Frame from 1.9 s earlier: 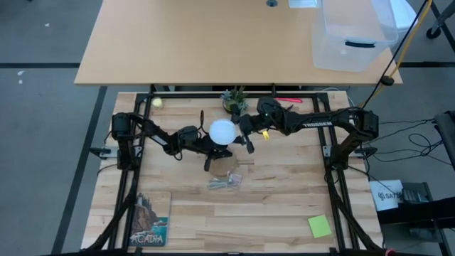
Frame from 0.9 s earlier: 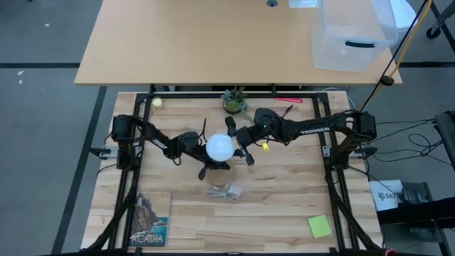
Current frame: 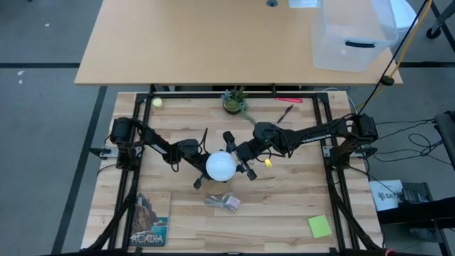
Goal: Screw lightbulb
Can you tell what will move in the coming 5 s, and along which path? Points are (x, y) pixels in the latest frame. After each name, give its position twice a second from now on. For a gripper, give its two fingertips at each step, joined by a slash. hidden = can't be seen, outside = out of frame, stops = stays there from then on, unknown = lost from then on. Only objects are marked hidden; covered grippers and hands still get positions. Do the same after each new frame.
white light bulb: (221, 166) (220, 164) (215, 159) (219, 153) (222, 141) (221, 135) (222, 134) (221, 141) (221, 149) (223, 158) (223, 158)
lamp socket on round wooden base: (219, 178) (219, 178) (218, 176) (220, 173) (223, 165) (224, 162) (224, 161) (223, 165) (222, 170) (221, 175) (221, 175)
bundled grey power cord with tag: (223, 203) (223, 204) (223, 205) (223, 202) (230, 193) (233, 188) (234, 188) (234, 189) (235, 191) (235, 194) (235, 195)
robot's left gripper: (226, 180)/(225, 181) (226, 179)/(226, 180) (228, 177)/(227, 178) (231, 171)/(230, 172) (233, 157)/(233, 158) (232, 151)/(233, 152) (232, 151)/(233, 152) (233, 159)/(233, 160) (231, 169)/(231, 170) (229, 176)/(228, 177) (229, 176)/(228, 177)
robot's right gripper: (221, 175)/(216, 166) (220, 177)/(213, 163) (223, 170)/(217, 156) (229, 165)/(227, 152) (229, 155)/(233, 142) (223, 152)/(227, 138) (215, 144)/(220, 131) (215, 148)/(217, 139) (214, 157)/(215, 148) (217, 169)/(215, 159) (219, 168)/(215, 158)

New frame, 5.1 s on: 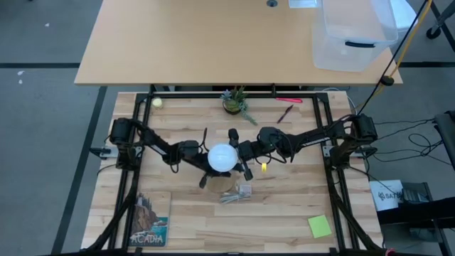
white light bulb: (223, 158) (222, 154) (222, 144) (222, 141) (222, 142) (219, 146) (216, 151) (220, 156) (226, 150) (227, 133) (231, 132)
lamp socket on round wooden base: (221, 175) (221, 173) (222, 168) (223, 166) (222, 166) (221, 167) (220, 171) stops
robot's left gripper: (229, 175)/(229, 176) (231, 171)/(230, 172) (232, 163)/(232, 164) (233, 158)/(233, 159) (233, 158)/(233, 159) (233, 160)/(233, 161) (231, 171)/(230, 172) (228, 178)/(227, 179) (227, 179)/(227, 180) (230, 174)/(229, 175) (231, 172)/(230, 174)
robot's right gripper: (219, 169)/(215, 157) (224, 168)/(219, 153) (231, 161)/(227, 147) (220, 155)/(226, 142) (215, 150)/(223, 138) (214, 150)/(218, 143) (212, 157)/(214, 149) (215, 164)/(212, 155) (220, 161)/(216, 153) (223, 144)/(221, 136) (232, 143)/(231, 136)

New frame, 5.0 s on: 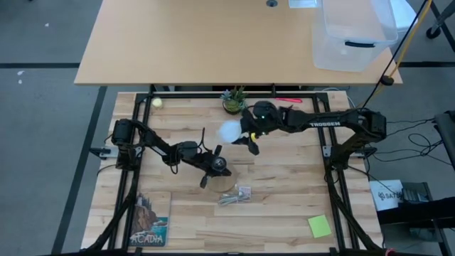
white light bulb: (231, 132) (238, 138) (245, 148) (246, 157) stops
robot's left gripper: (231, 172)/(230, 174) (233, 169)/(229, 177) (215, 159)/(212, 171) (197, 150)/(197, 161) (196, 150)/(197, 160) (193, 149)/(193, 157) (184, 148)/(184, 149) (180, 146)/(180, 147) stops
robot's right gripper: (232, 143)/(231, 136) (241, 149)/(241, 143) (248, 158)/(248, 153) (248, 168)/(249, 163) (248, 169)/(249, 163) (248, 153)/(249, 144) (264, 136)/(264, 135) (277, 138)/(277, 138) (287, 139)/(287, 139) (285, 144)/(285, 144) (285, 144)/(285, 144)

